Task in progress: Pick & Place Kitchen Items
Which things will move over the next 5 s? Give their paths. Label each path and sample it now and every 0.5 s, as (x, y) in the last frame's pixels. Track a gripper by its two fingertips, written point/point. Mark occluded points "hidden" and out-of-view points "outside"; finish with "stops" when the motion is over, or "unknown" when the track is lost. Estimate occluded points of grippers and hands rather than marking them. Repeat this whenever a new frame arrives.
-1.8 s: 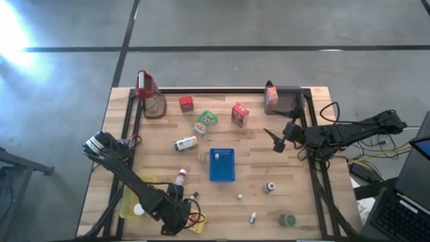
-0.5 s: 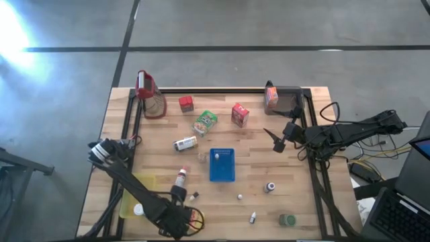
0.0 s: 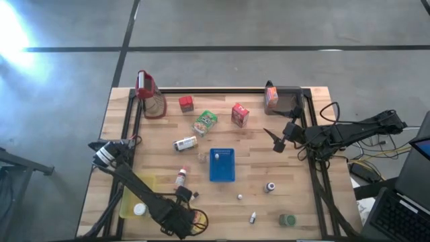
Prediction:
yellow carton box: (196, 220) (197, 219) (198, 218) (201, 217) (211, 205) (223, 178) (231, 152) (239, 136) (244, 132) stops
robot's left gripper: (186, 202)/(178, 219) (187, 201)/(181, 219) (186, 202)/(181, 219) (188, 201)/(184, 218) (201, 195)/(198, 212) (211, 162)/(214, 176) (216, 136)/(220, 148) (225, 122)/(230, 134) (230, 120)/(234, 133) stops
robot's right gripper: (264, 128)/(272, 112) (264, 128)/(272, 112) (264, 128)/(272, 112) (263, 130)/(270, 113) (262, 128)/(271, 116) (262, 128)/(270, 116) (260, 137)/(265, 123) (260, 138)/(264, 124) (259, 140)/(262, 127) (254, 141)/(257, 129) (252, 135)/(256, 125)

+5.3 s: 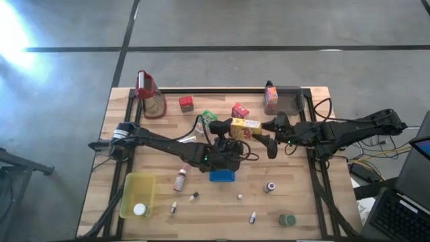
yellow carton box: (245, 130) (246, 130) (246, 130) (246, 129) (248, 129) (255, 124) (270, 100) (279, 91) (287, 91) (288, 92) (284, 96)
robot's left gripper: (230, 118)/(235, 131) (231, 119)/(235, 131) (231, 119)/(236, 132) (227, 117)/(233, 130) (220, 113)/(227, 125) (200, 110)/(213, 121) (198, 122)/(213, 130) stops
robot's right gripper: (252, 134)/(256, 126) (253, 133)/(255, 128) (253, 133)/(255, 128) (253, 133)/(255, 129) (256, 134)/(257, 130) (263, 131)/(264, 128) (276, 106)/(279, 104) (282, 92)/(286, 91) (288, 89)/(292, 88) (288, 90)/(292, 89) (282, 96)/(286, 95)

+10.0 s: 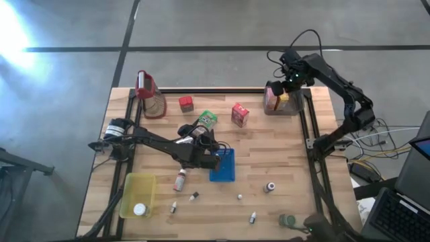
robot's left gripper: (198, 119)/(212, 128) (199, 119)/(212, 129) (199, 119)/(212, 129) (199, 119)/(212, 129) (199, 119)/(212, 129) (199, 119)/(212, 129) (199, 119)/(212, 128) (197, 118)/(211, 126) (185, 116)/(200, 124) (186, 131)/(193, 149) (165, 119)/(176, 135)
robot's right gripper: (286, 92)/(286, 92) (290, 92)/(290, 92) (290, 94)/(290, 94) (287, 99)/(287, 99) (286, 99)/(286, 99) (290, 91)/(290, 91) (293, 80)/(293, 80) (282, 82)/(282, 82) (268, 99)/(268, 99) (263, 116)/(263, 116) (274, 124)/(274, 124)

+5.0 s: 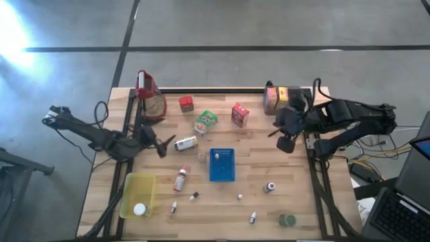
robot's left gripper: (165, 119)/(176, 135) (171, 133)/(175, 151) (169, 135)/(173, 152) stops
robot's right gripper: (274, 124)/(274, 124) (279, 137)/(279, 137) (285, 152)/(285, 152) (282, 165)/(282, 165) (278, 176)/(278, 169) (276, 185)/(277, 175) (274, 187)/(275, 179) stops

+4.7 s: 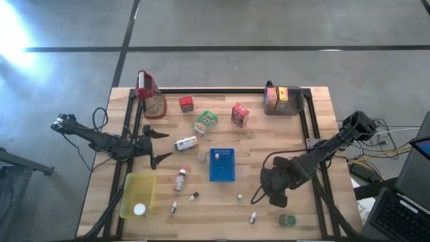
small purple bottle with white cap: hidden hidden hidden hidden hidden hidden hidden (251, 181) (244, 178) (235, 174) (229, 171)
robot's right gripper: (272, 189)/(273, 181) (270, 190)/(271, 183) (270, 189)/(271, 183) (271, 189)/(272, 182) (271, 189)/(272, 183) (271, 188)/(272, 183) (268, 189)/(268, 183) (257, 183)/(257, 177) (245, 176)/(244, 170) (235, 172)/(234, 166) (234, 170)/(233, 165)

